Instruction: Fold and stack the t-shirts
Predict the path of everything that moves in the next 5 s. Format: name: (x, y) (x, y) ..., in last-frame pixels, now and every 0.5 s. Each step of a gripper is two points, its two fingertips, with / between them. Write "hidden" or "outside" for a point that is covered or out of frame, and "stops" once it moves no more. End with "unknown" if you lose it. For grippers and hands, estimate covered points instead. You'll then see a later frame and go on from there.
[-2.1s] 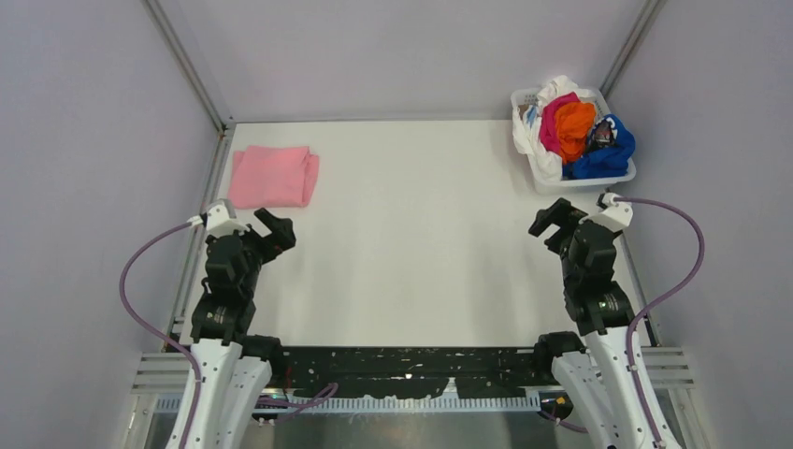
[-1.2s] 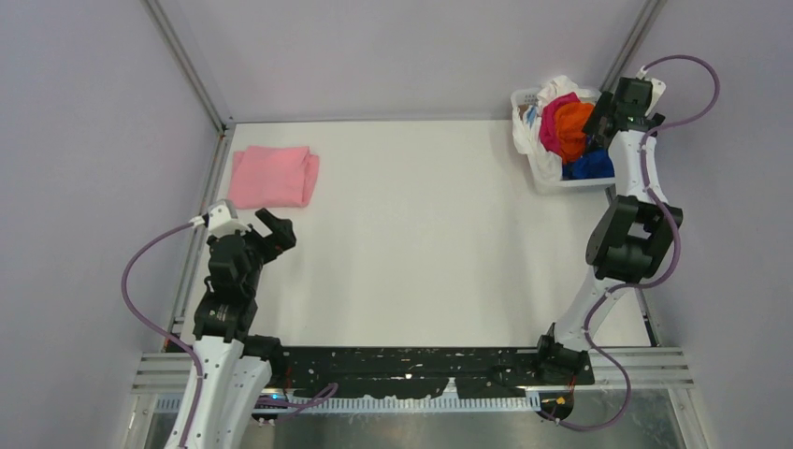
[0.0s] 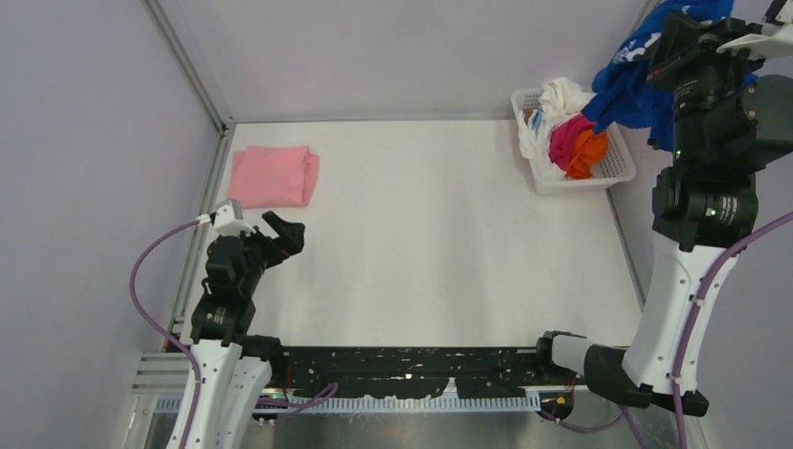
blue t-shirt with panda print: (654, 74) (485, 162) (433, 226) (445, 241) (446, 242) (445, 242) (441, 240) (436, 238) (450, 235) (471, 257) (464, 266)
robot's left gripper: (272, 238)/(301, 224) (281, 243)/(308, 230) (293, 244)/(319, 232) (341, 241)/(363, 235) (368, 233)/(381, 230) (381, 235)/(381, 235) (372, 223)/(372, 223) (362, 230)/(362, 230) (317, 197)/(317, 197) (250, 223)/(250, 223) (316, 220)/(316, 220)
robot's right gripper: (671, 18)/(674, 19) (475, 101)/(476, 101) (484, 225)/(514, 237) (515, 215)/(549, 226) (516, 236)/(549, 249) (517, 237)/(547, 253) (504, 240)/(523, 251) (505, 251)/(505, 252) (557, 189)/(558, 189) (616, 220)/(617, 219) (526, 175)/(527, 175)

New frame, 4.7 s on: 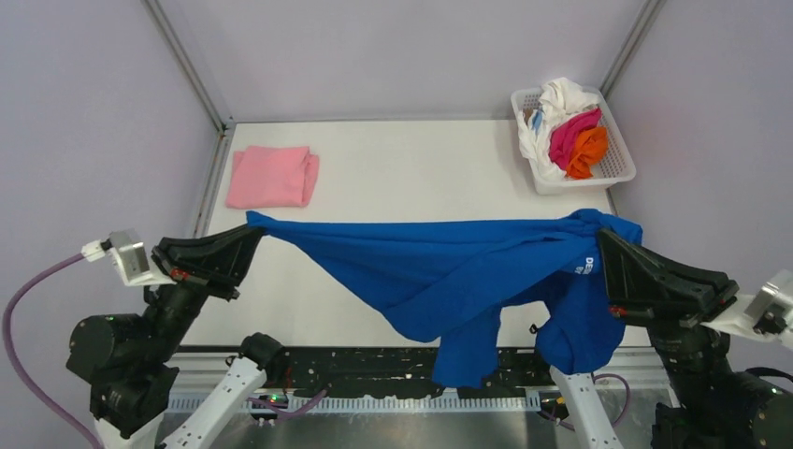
blue t-shirt with panda print: (473, 275) (459, 261) (450, 247) (446, 242) stops
robot's left gripper: (263, 219)/(263, 219) (318, 239)/(318, 239) (307, 227)/(313, 224) (338, 226)/(368, 220) (392, 266)/(417, 264) (405, 261)/(426, 259) (396, 245)/(418, 246) (396, 243)/(417, 244) (403, 250)/(421, 251) (413, 251)/(421, 251) (405, 236)/(405, 236)
robot's right gripper: (603, 217)/(605, 216) (493, 201)/(494, 201) (450, 167)/(460, 169) (481, 183)/(512, 190) (494, 240)/(524, 248) (495, 245)/(525, 253) (495, 247)/(525, 255) stops

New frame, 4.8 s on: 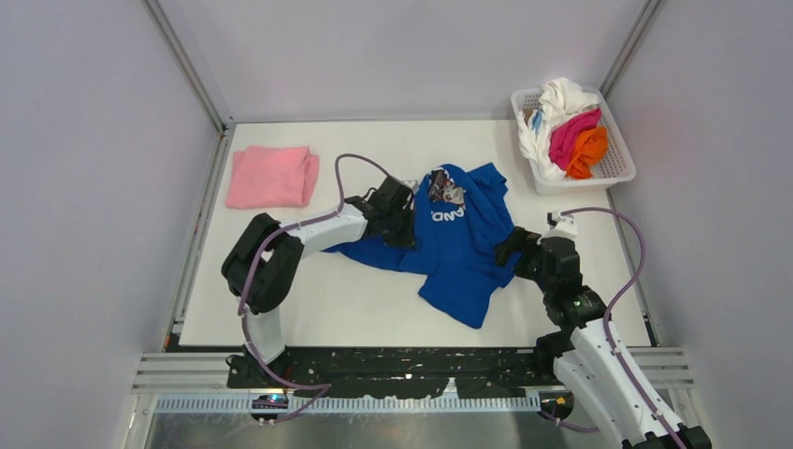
blue t-shirt with panda print: (446, 242) (436, 236) (430, 232) (427, 232) (422, 229) (427, 209) (416, 263) (423, 224) (428, 213) stops
robot's left gripper: (417, 247)/(417, 247) (369, 203)/(369, 203) (340, 188)/(340, 188) (336, 186)/(336, 186) (303, 168)/(303, 168) (227, 175)/(227, 175) (223, 169)/(223, 169) (306, 129)/(306, 129) (315, 123)/(348, 116) (296, 198)/(331, 186) (309, 288)/(335, 274)
robot's right gripper: (496, 248)/(527, 256) (491, 247)/(523, 256) (482, 191)/(510, 199) (475, 201)/(487, 203) (502, 176)/(503, 176) (594, 168)/(595, 168) (599, 177)/(600, 177) (514, 135)/(515, 135) (468, 129)/(499, 134) (506, 175)/(538, 188) (520, 221)/(550, 238)

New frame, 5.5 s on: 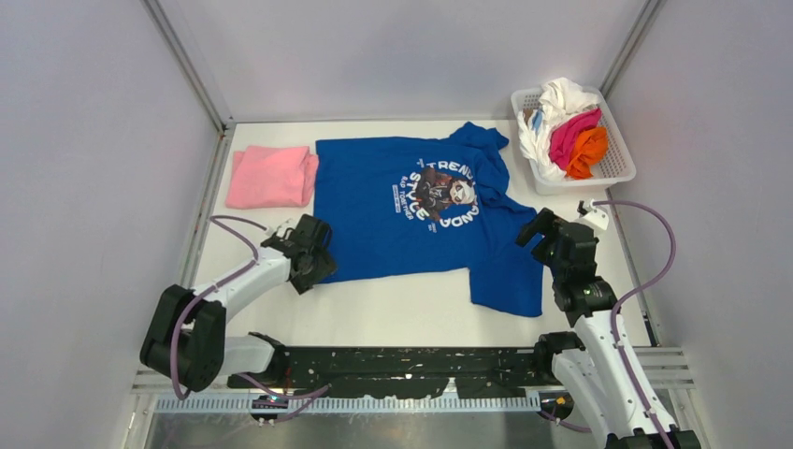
blue t-shirt with panda print: (428, 213) (428, 213) (425, 213) (423, 215) (423, 215) (422, 213) (419, 205) (416, 198) (426, 188) (426, 215) (415, 253)
robot's left gripper: (313, 286)/(330, 272) (321, 275)/(326, 271) (316, 267)/(316, 267) (312, 259)/(312, 259) (313, 261)/(313, 261) (314, 260)/(314, 260) (313, 260)/(313, 260) (313, 250)/(313, 250) (283, 169)/(283, 169) (186, 142)/(186, 142) (175, 156)/(175, 156)
robot's right gripper: (524, 228)/(553, 245) (526, 229)/(556, 246) (528, 236)/(559, 253) (498, 285)/(534, 295) (496, 301)/(530, 313) (499, 302)/(526, 314) (501, 303)/(517, 310) (510, 285)/(511, 285) (563, 186)/(563, 187) (714, 125)/(715, 125) (720, 124)/(721, 124)

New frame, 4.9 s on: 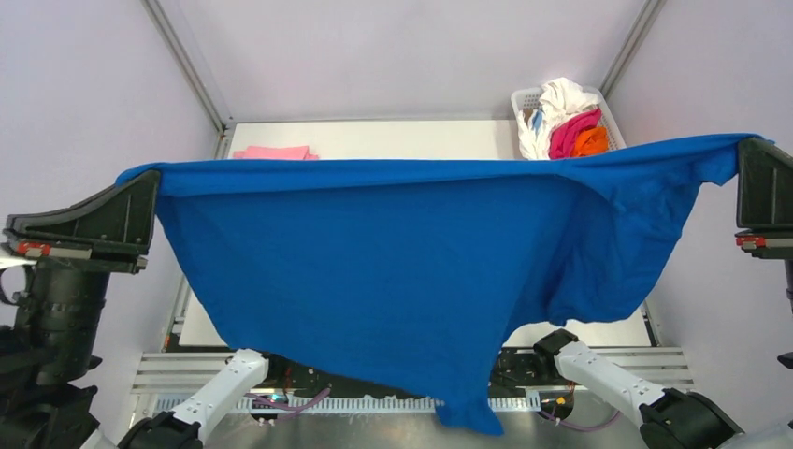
blue t-shirt with panda print: (415, 258) (415, 230) (412, 213) (411, 206) (411, 211) stops
robot's left gripper: (158, 160)/(158, 160) (251, 129)/(251, 129) (302, 122)/(302, 122) (313, 112)/(316, 110) (305, 118)/(331, 100) (327, 173)/(354, 159) (334, 217)/(360, 202) (339, 230)/(365, 215) (334, 236)/(363, 222) (310, 261)/(340, 246) (307, 269)/(336, 253)
robot's right gripper: (735, 129)/(736, 129) (616, 105)/(617, 105) (532, 111)/(532, 111) (505, 98)/(507, 98) (473, 101)/(504, 107) (455, 174)/(487, 178) (467, 215)/(497, 223) (480, 203)/(509, 214) (469, 205)/(502, 210) (432, 302)/(464, 294) (418, 322)/(449, 309)

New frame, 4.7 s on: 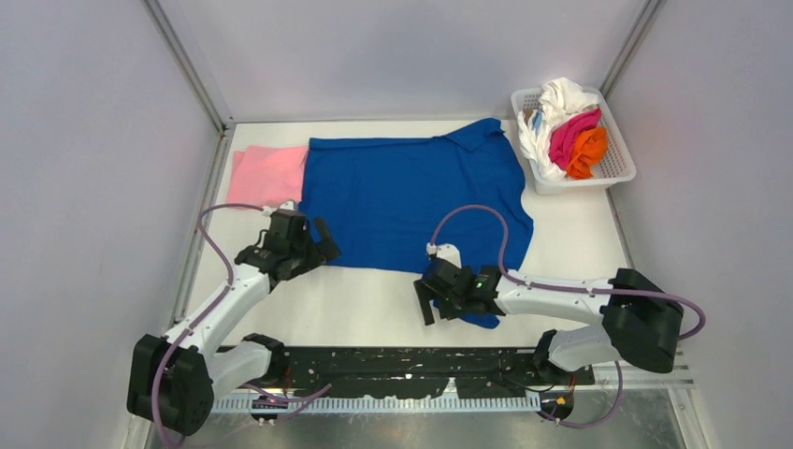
robot's left gripper: (309, 267)/(338, 252) (305, 269)/(335, 253) (306, 269)/(336, 253) (310, 271)/(339, 255) (310, 272)/(339, 256) (310, 271)/(339, 256) (371, 259)/(399, 255) (410, 250)/(435, 250) (405, 254)/(433, 253) (402, 254)/(430, 253) (370, 233)/(398, 228)
robot's right gripper: (427, 316)/(459, 305) (401, 325)/(433, 310) (438, 315)/(471, 307) (433, 314)/(465, 306) (411, 324)/(442, 312) (391, 335)/(417, 318) (442, 343)/(460, 331) (449, 334)/(454, 332) (458, 339)/(458, 338) (441, 350)/(468, 338) (451, 282)/(485, 285)

